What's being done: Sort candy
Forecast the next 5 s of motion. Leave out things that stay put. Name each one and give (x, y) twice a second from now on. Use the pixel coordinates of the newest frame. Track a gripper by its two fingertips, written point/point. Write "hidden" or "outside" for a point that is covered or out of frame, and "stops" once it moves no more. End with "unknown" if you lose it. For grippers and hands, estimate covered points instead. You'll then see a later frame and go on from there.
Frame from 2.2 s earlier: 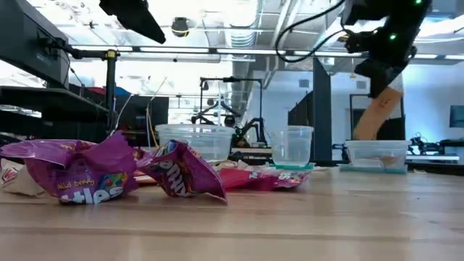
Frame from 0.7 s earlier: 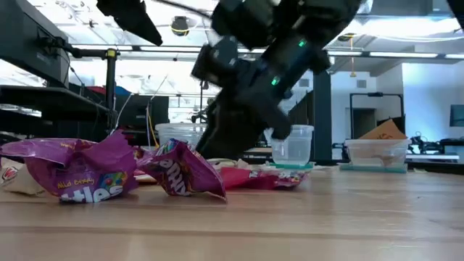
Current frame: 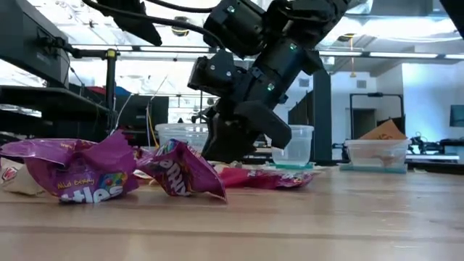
white candy wrapper: (218, 167) (216, 167) (216, 167) (216, 167) (227, 166) (279, 96) (314, 97) (343, 119) (371, 142) (374, 145) (377, 149)
right gripper: (202, 164)/(199, 161) (224, 127)/(220, 123) (214, 160)/(206, 156) (209, 167)/(204, 164) (226, 168)/(222, 165) (291, 96)/(287, 93) (329, 96)/(325, 94) (357, 120)/(353, 118) (386, 144)/(381, 141) (382, 144)/(383, 142) (378, 145)/(384, 142)

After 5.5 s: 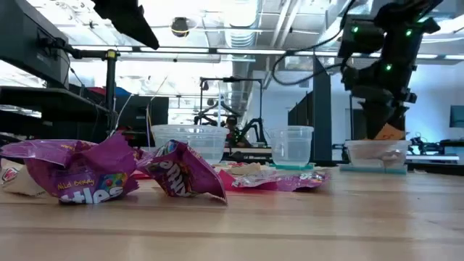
brown paper packet: (384, 142) (382, 132) (380, 122) (380, 129) (381, 141) stops
purple candy wrapper: (139, 159) (139, 159) (139, 159) (139, 159) (139, 159) (139, 159) (139, 159) (139, 159) (138, 159) (138, 156) (151, 134)
left gripper: (157, 49)/(159, 46) (157, 49)/(159, 46) (157, 49)/(159, 46) (150, 59)/(152, 56) (141, 72)/(144, 69) (143, 72)/(146, 69) (145, 72)/(147, 70) (143, 99)/(148, 96) (141, 133)/(149, 129) (141, 158)/(150, 154) (158, 139)/(162, 136)
right gripper: (374, 145)/(385, 143) (376, 132)/(384, 130) (378, 119)/(382, 116) (349, 111)/(347, 107) (312, 104)/(302, 99) (274, 124)/(267, 119) (237, 144)/(231, 140) (261, 137)/(257, 131) (301, 124)/(298, 114) (333, 115)/(330, 105) (332, 123)/(330, 115)

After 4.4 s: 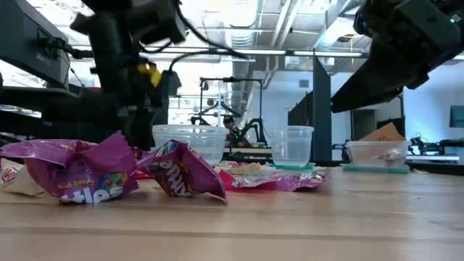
purple candy wrapper: (138, 159) (144, 141) (177, 105) (187, 151) stops
flat purple Skittles wrapper: (280, 181) (280, 181) (280, 181) (280, 181) (280, 181) (280, 181) (280, 181) (281, 180) (278, 178) (274, 95) (216, 102)
red candy wrapper: (245, 180) (245, 180) (245, 180) (245, 180) (245, 180) (245, 180) (245, 180) (242, 178) (236, 170) (248, 175) (249, 174)
left gripper: (139, 159)/(149, 155) (153, 146)/(157, 144) (179, 109)/(183, 106) (182, 102)/(186, 99) (182, 97)/(186, 94) (177, 87)/(180, 85) (178, 83)/(181, 80) (178, 81)/(182, 78) (178, 79)/(182, 76) (183, 74)/(186, 71) (174, 74)/(177, 71)
right gripper: (334, 113)/(331, 102) (333, 123)/(330, 116) (332, 123)/(329, 114) (331, 123)/(328, 114) (331, 123)/(328, 114) (331, 123)/(328, 116) (332, 125)/(329, 118) (323, 176)/(305, 161) (311, 188)/(302, 178) (285, 90)/(281, 86) (213, 102)/(210, 98)

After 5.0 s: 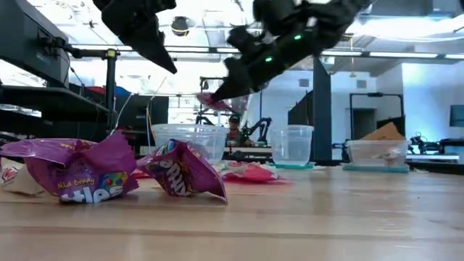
flat purple Skittles wrapper: (216, 102) (196, 148) (193, 150) (193, 150) hidden (193, 150) (193, 150) (193, 150) (193, 150) hidden (193, 150)
crumpled purple Skittles wrapper: (182, 171) (182, 171) (182, 171) (182, 171) (181, 143) (191, 95) (187, 118) (183, 147) (183, 148) hidden (183, 148)
Wild Berry Skittles bag: (75, 169) (75, 169) (75, 169) (75, 169) (72, 169) (72, 169) (72, 169) (72, 169) (72, 178) (70, 191) (177, 65)
left gripper: (174, 74)/(177, 71) (157, 79)/(161, 76) (163, 75)/(166, 73) (166, 73)/(169, 70) (159, 69)/(162, 66) (159, 69)/(162, 66) (156, 71)/(159, 68) (152, 74)/(156, 71) (149, 75)/(153, 73) stops
right gripper: (213, 102)/(210, 98) (223, 97)/(218, 93) (260, 93)/(255, 88) (185, 145)/(178, 138) (183, 138)/(177, 133) (194, 92)/(189, 88) (201, 79)/(195, 74) (178, 69)/(170, 62) (114, 111)/(106, 101) (64, 204)/(54, 194) (163, 65)/(159, 60)

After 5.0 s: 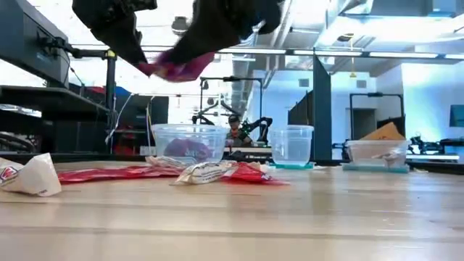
Wild Berry Skittles bag: (177, 65) (207, 104) (201, 130) (197, 146) stops
left gripper: (149, 75)/(152, 73) (149, 76)/(152, 73) (146, 79)/(150, 76) (149, 85)/(153, 82) (151, 98)/(155, 95) (154, 101)/(158, 93) (168, 79)/(173, 67) (169, 79)/(172, 67) (165, 81)/(168, 71) stops
right gripper: (163, 65)/(159, 60) (202, 104)/(199, 100) (245, 76)/(245, 66) (275, 66)/(280, 47) (262, 74)/(267, 54) (258, 76)/(261, 57) (252, 83)/(252, 71) (251, 128)/(247, 131) (243, 154)/(239, 152) (239, 143)/(235, 138) (236, 94)/(232, 90)

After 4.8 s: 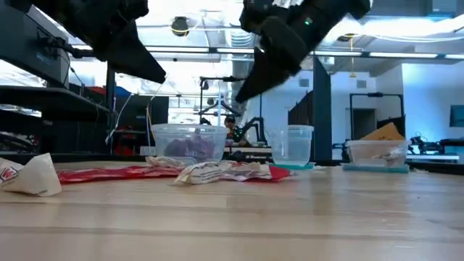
red candy wrapper: (255, 172) (255, 172) (257, 173) (241, 128) (217, 118) (201, 145) stops
long red candy wrapper: (109, 176) (109, 176) (109, 176) (109, 176) (109, 176) (109, 176) (109, 176) (109, 176) (109, 177) (129, 158) (177, 108)
white printed candy wrapper: (203, 173) (203, 173) (202, 173) (195, 175) (191, 177) stops
left gripper: (162, 83)/(166, 73) (162, 83)/(165, 74) (162, 83)/(165, 74) (162, 83)/(165, 74) (162, 83)/(165, 74) (159, 82)/(162, 73) (132, 86)/(133, 77) (78, 136)/(85, 130) (90, 175)/(95, 169) (127, 156)/(133, 153) (172, 108)/(176, 106)
right gripper: (239, 103)/(235, 99) (246, 139)/(241, 135) (251, 176)/(246, 171) (240, 131)/(237, 128) (229, 95)/(222, 89) (233, 83)/(225, 71) (284, 58)/(288, 33) (300, 65)/(308, 35) (294, 72)/(299, 46) (295, 77)/(300, 54) (298, 84)/(301, 61)

